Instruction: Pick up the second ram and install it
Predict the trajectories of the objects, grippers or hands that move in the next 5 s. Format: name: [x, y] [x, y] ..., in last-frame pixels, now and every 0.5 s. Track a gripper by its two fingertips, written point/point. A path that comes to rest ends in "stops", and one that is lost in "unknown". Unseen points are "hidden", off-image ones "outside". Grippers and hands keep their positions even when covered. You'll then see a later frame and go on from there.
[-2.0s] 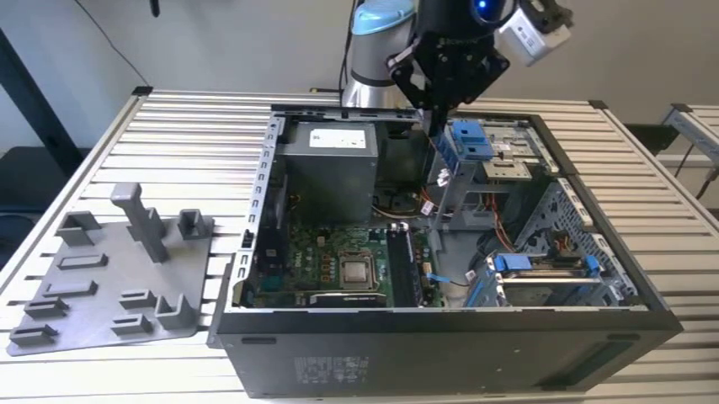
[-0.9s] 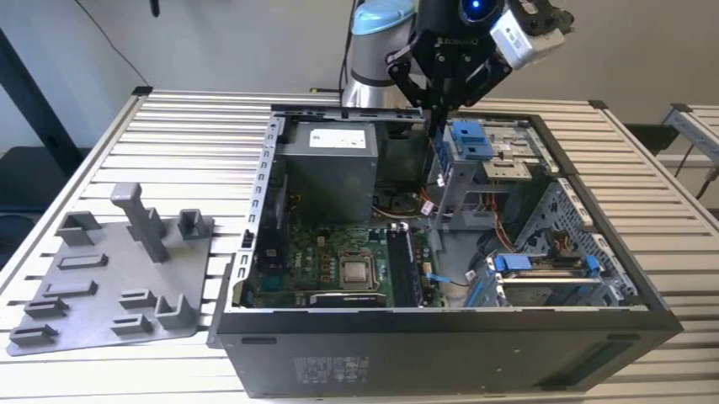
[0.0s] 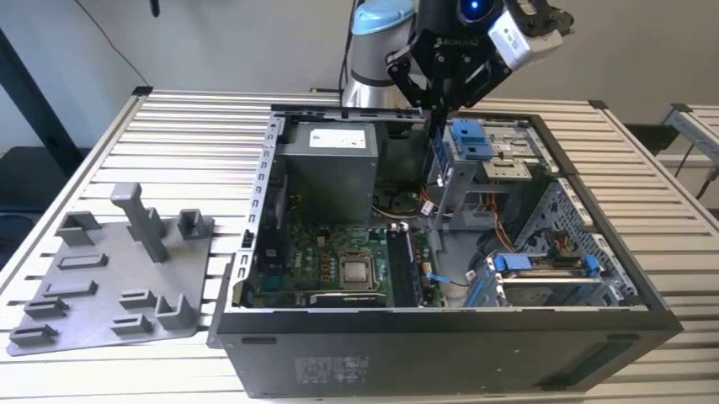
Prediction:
RAM stick: [437, 158] [436, 161] [435, 166] [435, 171] [434, 176] [434, 181] [433, 189] [432, 195] [431, 200] [430, 203] [429, 207]
gripper: [437, 132]/[433, 132] [437, 134]/[433, 134] [436, 138]/[432, 138] [435, 142]/[431, 142] [434, 147]/[430, 147] [433, 153]/[429, 153] [432, 161]/[429, 160] [432, 167]/[428, 167] [431, 172]/[427, 171] [430, 175]/[426, 175] [429, 177]/[426, 177]

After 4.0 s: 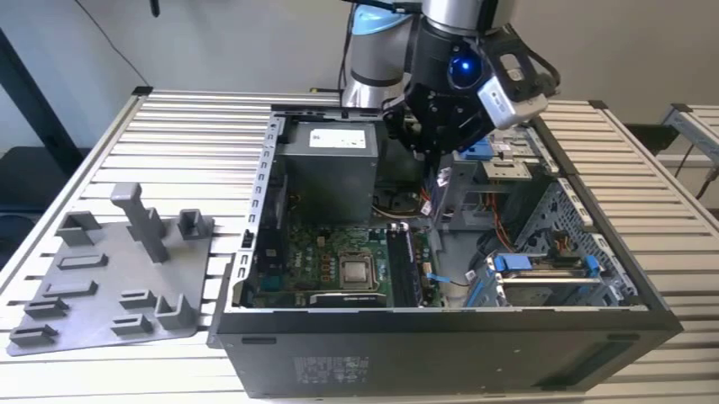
RAM stick: [431, 200] [430, 203] [429, 207] [428, 211] [427, 214] [423, 217] [418, 220] [414, 223] [411, 228] [409, 235] [409, 243]
gripper: [431, 172]/[427, 171] [430, 175]/[426, 175] [429, 177]/[426, 177] [429, 180]/[425, 180] [428, 185]/[424, 185] [427, 189]/[423, 189] [426, 190]/[422, 190] [416, 193]/[413, 193] [409, 198]/[405, 198] [408, 206]/[405, 206] [408, 215]/[405, 215]

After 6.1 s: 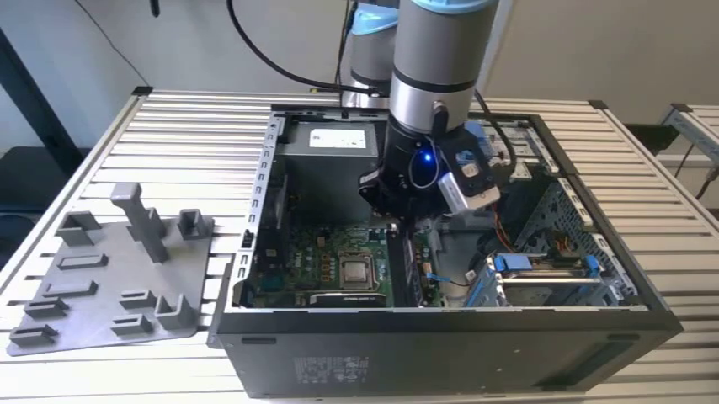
RAM stick: [409, 257] [408, 261] [407, 264] [405, 267] [405, 270] [404, 273] stops
gripper: [408, 232]/[404, 232] [407, 236]/[404, 236] [407, 240]/[403, 240] [405, 241]/[402, 241] [404, 245]/[400, 245] [403, 249]/[399, 249] [402, 252]/[399, 252] stops

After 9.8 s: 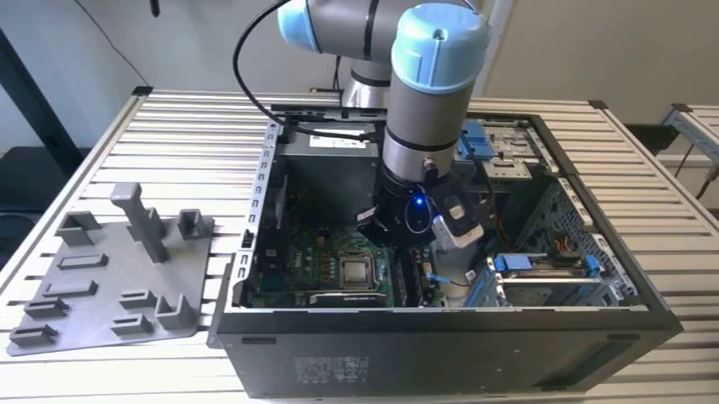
gripper: [400, 257]/[397, 258] [401, 258]/[398, 258] [401, 258]/[398, 258] [404, 258]/[395, 258] [406, 250]/[397, 250] [407, 244]/[398, 244] stops

